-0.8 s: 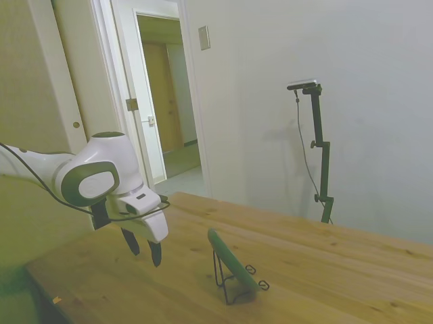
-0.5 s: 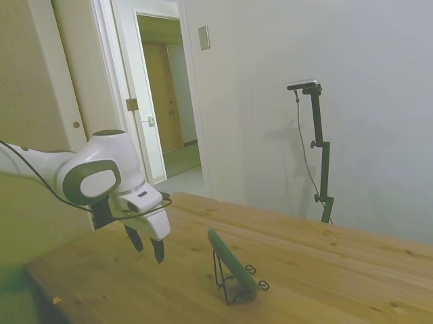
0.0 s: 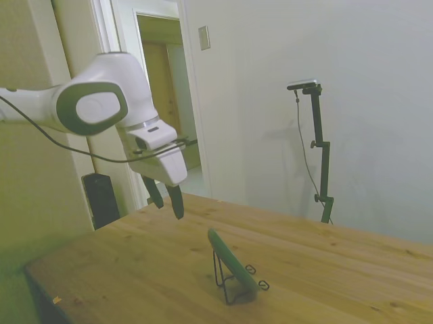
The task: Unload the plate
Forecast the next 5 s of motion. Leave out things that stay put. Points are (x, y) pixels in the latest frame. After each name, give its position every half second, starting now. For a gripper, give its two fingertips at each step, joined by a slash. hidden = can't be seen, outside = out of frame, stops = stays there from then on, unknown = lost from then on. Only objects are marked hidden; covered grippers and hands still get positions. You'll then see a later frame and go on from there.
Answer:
gripper: (179, 216)/(161, 206) (192, 209)/(164, 201) (236, 225)/(199, 216) (245, 239)/(211, 228) (240, 231)/(208, 219) (227, 233)/(196, 217) (231, 236)/(200, 220) (238, 240)/(204, 226) (238, 236)/(208, 227) (224, 240)/(196, 227) (227, 245)/(200, 231)

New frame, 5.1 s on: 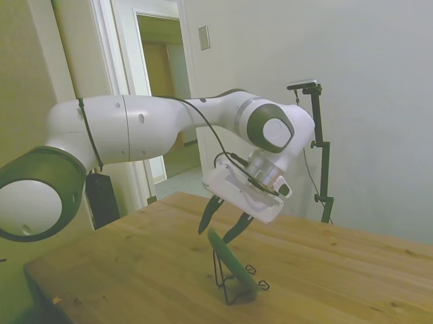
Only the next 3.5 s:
green plate: (233, 261) (233, 261) (233, 263) (236, 245) (239, 227) (258, 211) (278, 234) (296, 246)
gripper: (224, 242)/(201, 231) (219, 240)/(204, 233) (213, 238)/(212, 237) (215, 232)/(215, 232) (216, 200)/(216, 200) (233, 187)/(233, 187) (256, 214)/(256, 214) (270, 233)/(270, 233)

